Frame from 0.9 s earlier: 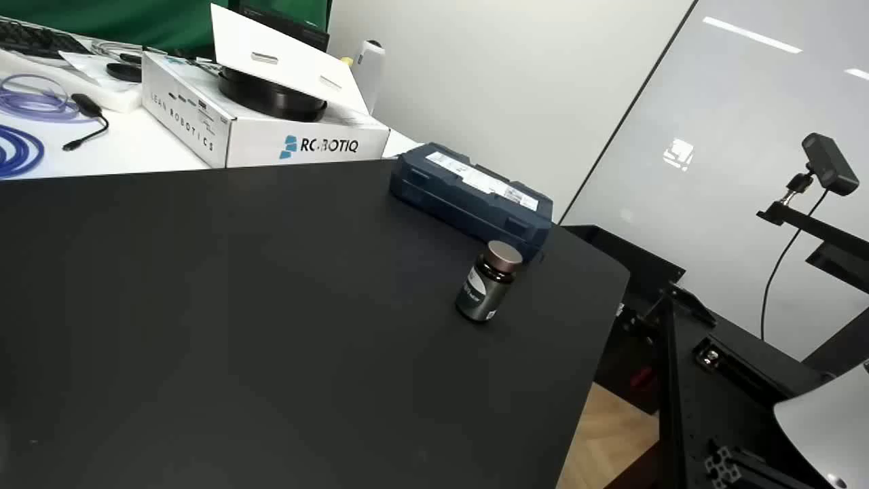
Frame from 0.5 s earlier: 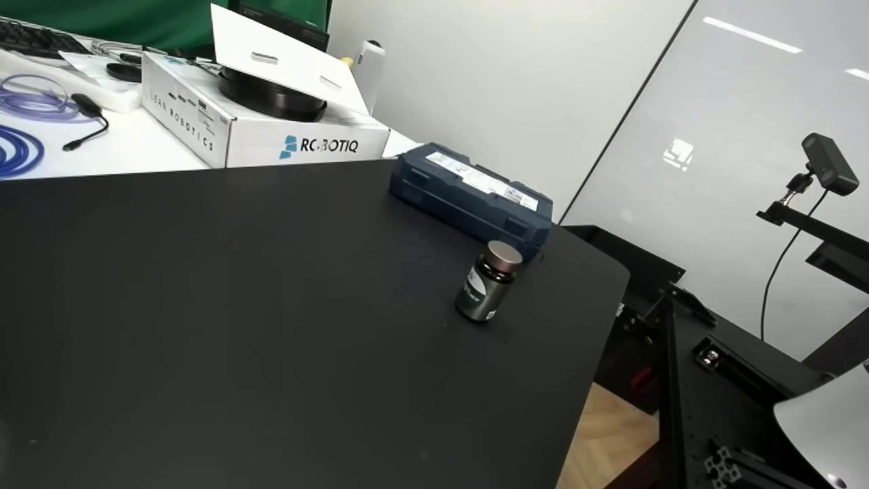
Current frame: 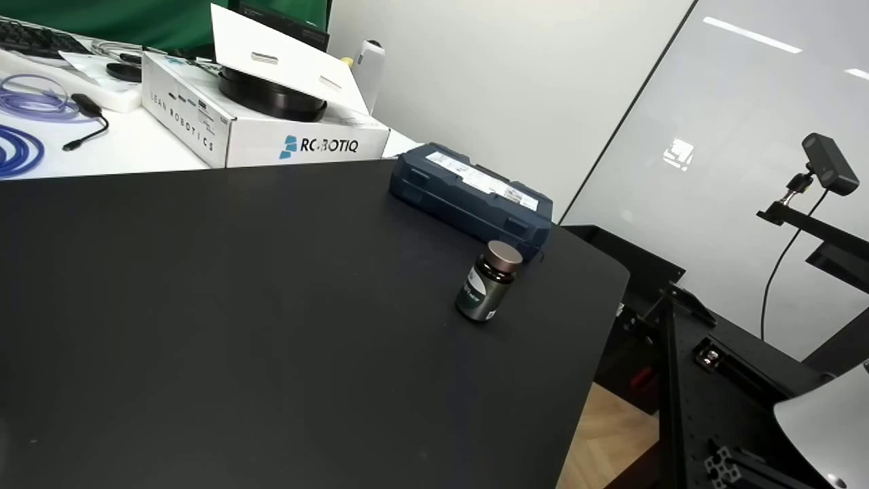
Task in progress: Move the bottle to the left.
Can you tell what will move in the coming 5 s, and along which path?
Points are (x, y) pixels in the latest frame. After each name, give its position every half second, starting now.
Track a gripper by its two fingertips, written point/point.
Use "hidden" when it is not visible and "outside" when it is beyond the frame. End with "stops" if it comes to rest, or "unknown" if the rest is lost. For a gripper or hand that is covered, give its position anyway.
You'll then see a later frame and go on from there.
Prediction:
dark bottle with green label: (489, 281) (489, 281) (489, 281) (489, 281) (489, 281) (489, 281) (489, 281) (489, 281) (489, 285) (487, 239) (509, 163)
gripper: outside (640, 46)/(654, 37) (579, 131)/(573, 134) (543, 185)/(530, 196) (518, 213)/(501, 227) (506, 230)/(487, 246) (506, 241)/(487, 257) (509, 245)/(490, 261) (508, 255)/(495, 266) (506, 219)/(494, 228) (537, 119)/(530, 120)

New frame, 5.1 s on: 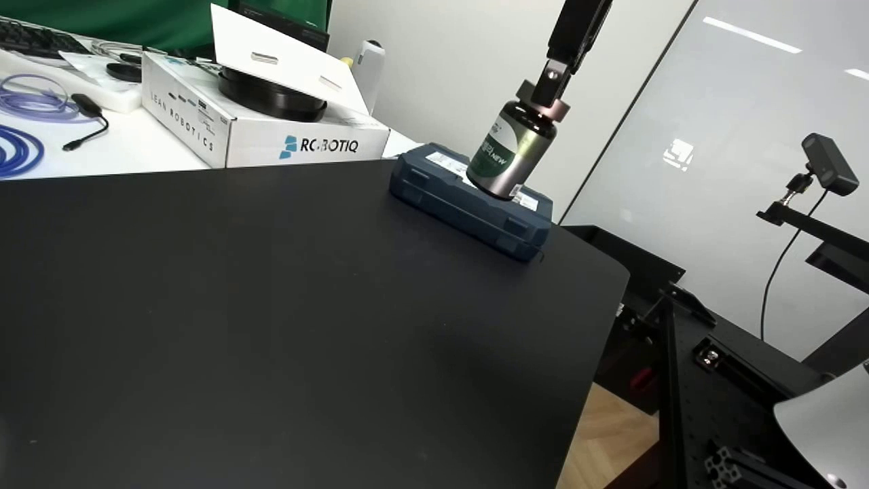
dark bottle with green label: (517, 141) (519, 140) (514, 138) (478, 118) (425, 94) (375, 95) (359, 128) (358, 158) (358, 179) (360, 192) (360, 193)
gripper: (544, 106)/(539, 105) (544, 103)/(541, 101) (544, 104)/(540, 103) (501, 85)/(493, 82) (446, 62)/(434, 58) (395, 64)/(383, 64) (377, 101)/(366, 105) (375, 131)/(364, 136) (374, 155)/(364, 162) (376, 164)/(364, 172) (379, 108)/(362, 113)

